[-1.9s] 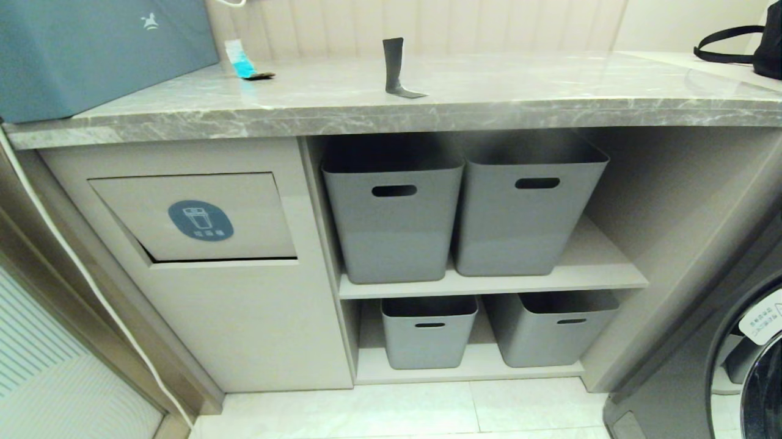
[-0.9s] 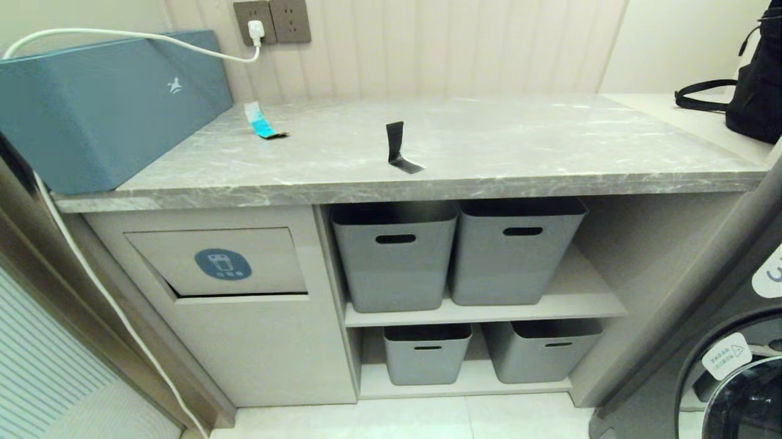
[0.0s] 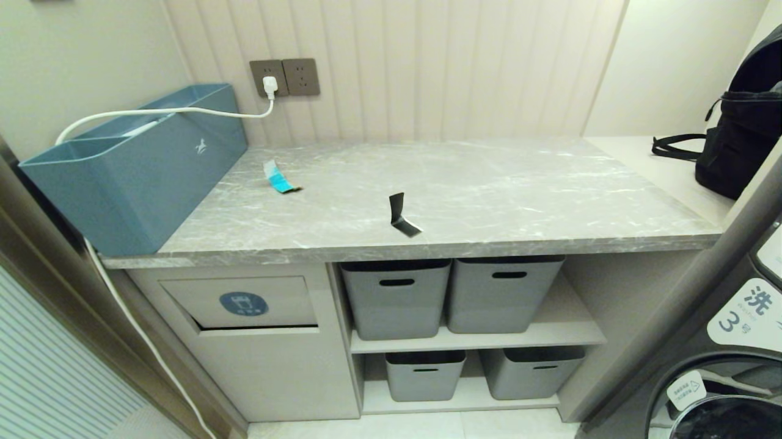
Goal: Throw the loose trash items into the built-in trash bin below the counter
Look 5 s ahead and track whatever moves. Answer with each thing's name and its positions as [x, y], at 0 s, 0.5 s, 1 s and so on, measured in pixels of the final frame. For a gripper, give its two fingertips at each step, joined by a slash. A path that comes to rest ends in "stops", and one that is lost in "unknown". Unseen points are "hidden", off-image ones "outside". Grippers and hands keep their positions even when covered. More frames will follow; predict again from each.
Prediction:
black wrapper: [401, 217] [401, 219] [401, 218] [401, 218] [401, 218] [401, 218] [400, 218] [393, 215] [351, 217] [193, 264] [81, 314]
robot's left gripper: outside outside [187, 254]/[195, 256] [345, 219]/[375, 225] [365, 192]/[403, 202] [377, 201]/[416, 212] [389, 195]/[412, 202] [398, 199]/[399, 200] [367, 185]/[368, 185] [156, 172]/[158, 171] [62, 299]/[64, 299]

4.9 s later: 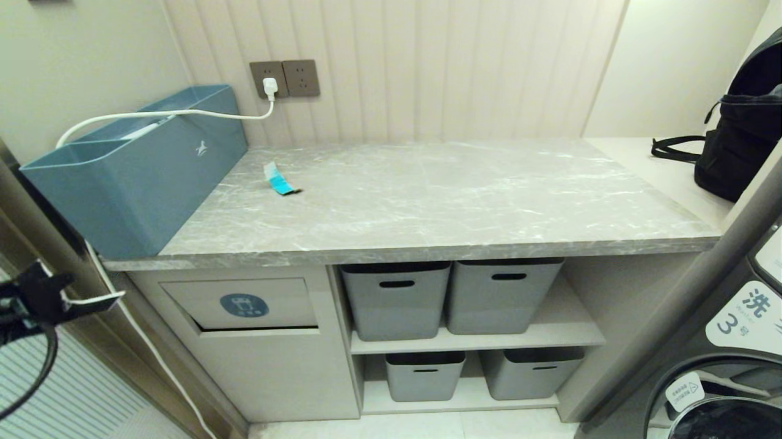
black wrapper: [77, 299] [90, 354] [104, 410] [110, 410] [117, 411] [128, 370] [148, 333] [175, 306] [204, 280] [231, 255] [235, 244]
torn turquoise wrapper: [280, 182] [279, 180] [279, 178] [267, 143] [256, 108] [244, 71] [242, 63] stops
trash bin flap with blue label: [243, 304] [243, 302] [242, 301] [229, 276] [216, 251] [201, 224] [198, 218] [198, 218] [198, 217] [198, 216] [202, 208]
robot's left gripper: [68, 270]/[71, 269] [75, 348]/[78, 348] [95, 373]/[98, 373] [109, 382]/[111, 382] [111, 378]/[113, 378] [125, 333]/[126, 333] [146, 301]/[147, 301] [182, 282]/[183, 282] [226, 265]/[227, 265] [230, 239]/[231, 240] [233, 224]/[234, 224]

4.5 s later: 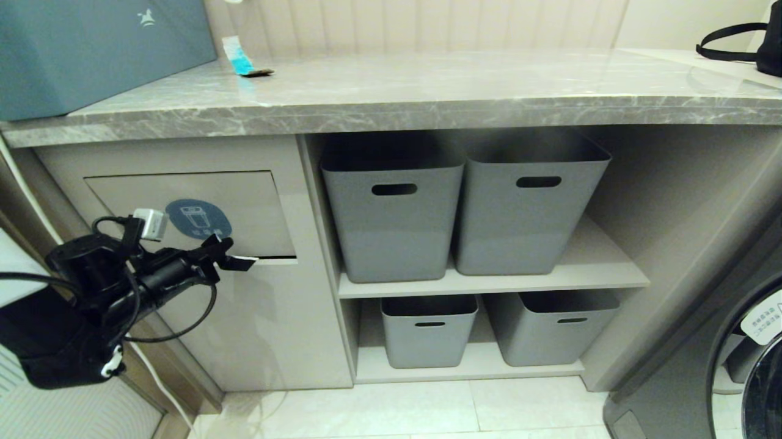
torn turquoise wrapper: [242, 61] [242, 61] [242, 61] [242, 61] [242, 61] [243, 62] [243, 62] [244, 63] [243, 64] [219, 73] [204, 81]
trash bin flap with blue label: [198, 217] [202, 209] [206, 203] [204, 207] [198, 216] [197, 218] [198, 218] [199, 218] [199, 219] [169, 249] [151, 273]
robot's left gripper: [230, 242]/[231, 242] [232, 224]/[233, 225] [235, 219]/[244, 220] [223, 215]/[250, 217] [204, 223]/[242, 225] [133, 193]/[188, 194] [6, 348]/[92, 348] outside outside stops

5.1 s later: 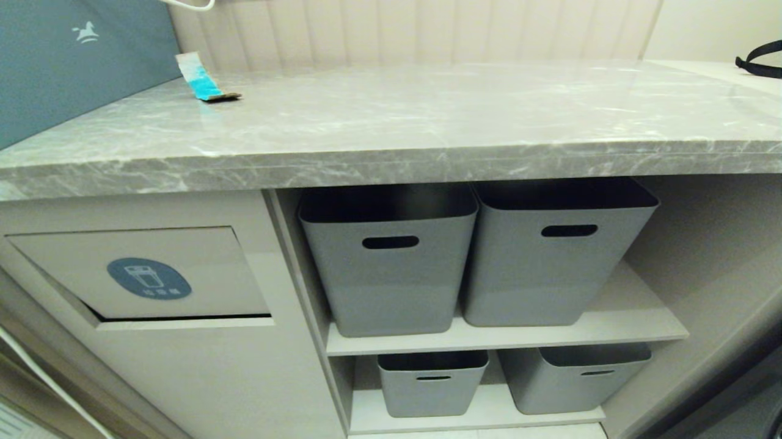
torn turquoise wrapper: [203, 82] [221, 129] [237, 169] [253, 209] [265, 240] [272, 256] stops
trash bin flap with blue label: [149, 276] [171, 306] [190, 332] [209, 356] [226, 376] [233, 387] stops
robot's left gripper: outside outside outside outside outside [8, 404]/[11, 404] [139, 283]/[176, 282] [201, 261]/[245, 258] [230, 231]/[272, 230] [244, 237]/[285, 236] [253, 240]/[276, 240]

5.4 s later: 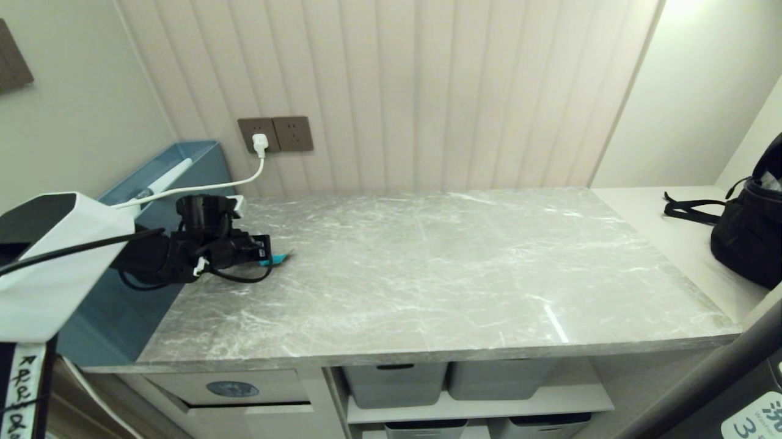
torn turquoise wrapper: [268, 256] [258, 258] [204, 299] [132, 367] [104, 420] [107, 424] [121, 429] [139, 431] [158, 420] [172, 400] [183, 380]
trash bin flap with blue label: [233, 387] [233, 387] [233, 387] [233, 387] [233, 387] [229, 382] [218, 368] [202, 347] [183, 323] [163, 296] [145, 272]
robot's left gripper: [264, 243]/[265, 243] [258, 242]/[260, 242] [209, 247]/[211, 247] [107, 346]/[109, 346] [85, 374]/[88, 374] [86, 383]/[88, 383] [101, 395]/[104, 395] [126, 390]/[129, 390] [145, 391]/[147, 391] [161, 377]/[163, 377] [170, 348]/[172, 348]

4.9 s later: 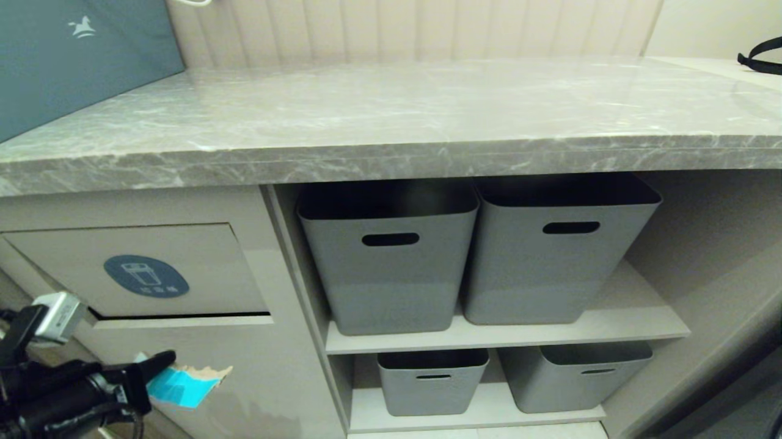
torn turquoise wrapper: [182, 382] [187, 373] [209, 339] hidden hidden hidden hidden hidden hidden hidden hidden
trash bin flap with blue label: [145, 272] [145, 272] [145, 272] [148, 264] [152, 256] [155, 247] [148, 266] [144, 271] stops
robot's left gripper: [169, 350]/[171, 350] [172, 341]/[174, 341] [194, 314]/[195, 314] [216, 279]/[217, 279] [224, 274]/[225, 273] [211, 275]/[239, 270] [191, 298]/[230, 291] [163, 299]/[165, 299] [81, 334]/[83, 334] outside outside

